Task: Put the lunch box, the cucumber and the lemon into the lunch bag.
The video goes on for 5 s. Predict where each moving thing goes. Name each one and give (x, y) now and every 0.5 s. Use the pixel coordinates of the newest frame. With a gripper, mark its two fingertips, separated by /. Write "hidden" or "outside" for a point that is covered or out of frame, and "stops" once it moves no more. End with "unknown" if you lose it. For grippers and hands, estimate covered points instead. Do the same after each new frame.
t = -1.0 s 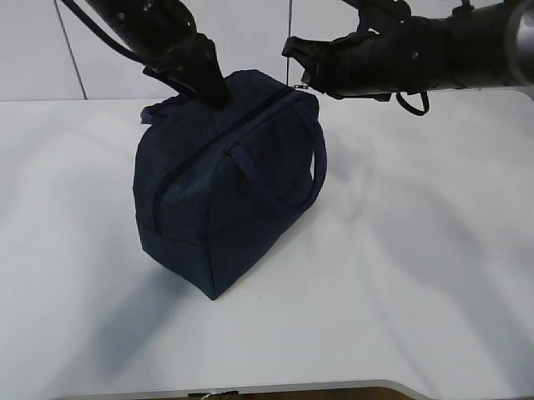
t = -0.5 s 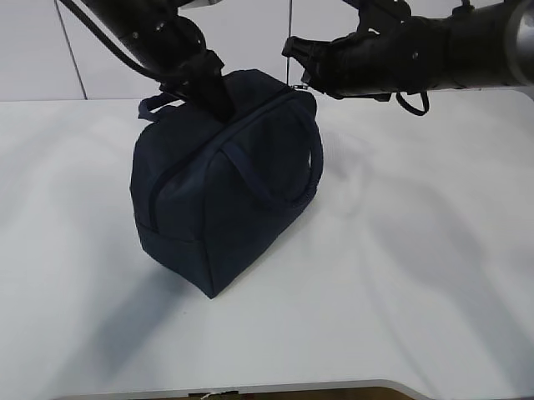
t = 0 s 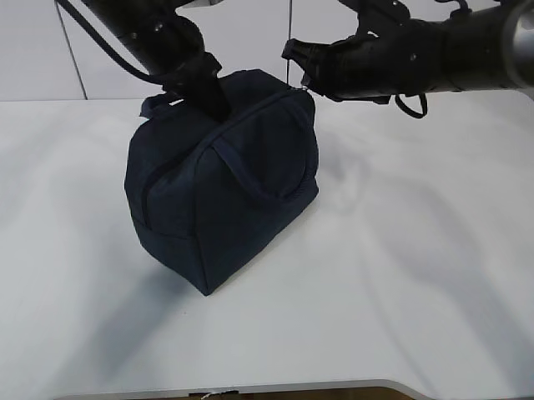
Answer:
robot's left gripper: (231, 116)/(231, 116) (233, 105)/(233, 105) (232, 105)/(232, 105) (232, 105)/(232, 105) (231, 106)/(231, 106) (231, 106)/(231, 106) (231, 107)/(231, 107) (230, 106)/(230, 106) (221, 95)/(237, 98) (175, 44)/(202, 45) (123, 4)/(155, 6)
robot's right gripper: (308, 85)/(308, 85) (325, 93)/(325, 93) (323, 119)/(323, 119) (322, 134)/(322, 134) (320, 146)/(320, 147) (319, 152)/(319, 152) (318, 155)/(318, 155) (312, 151)/(326, 163) (317, 104)/(337, 117) (350, 55)/(376, 57) (400, 86)/(428, 81)

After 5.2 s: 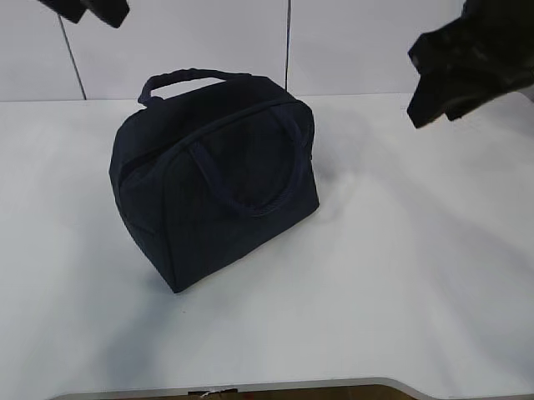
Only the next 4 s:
robot's left gripper: (90, 12)/(123, 16) outside outside stops
robot's right gripper: (418, 120)/(447, 113) (459, 126)/(489, 118) outside outside stops

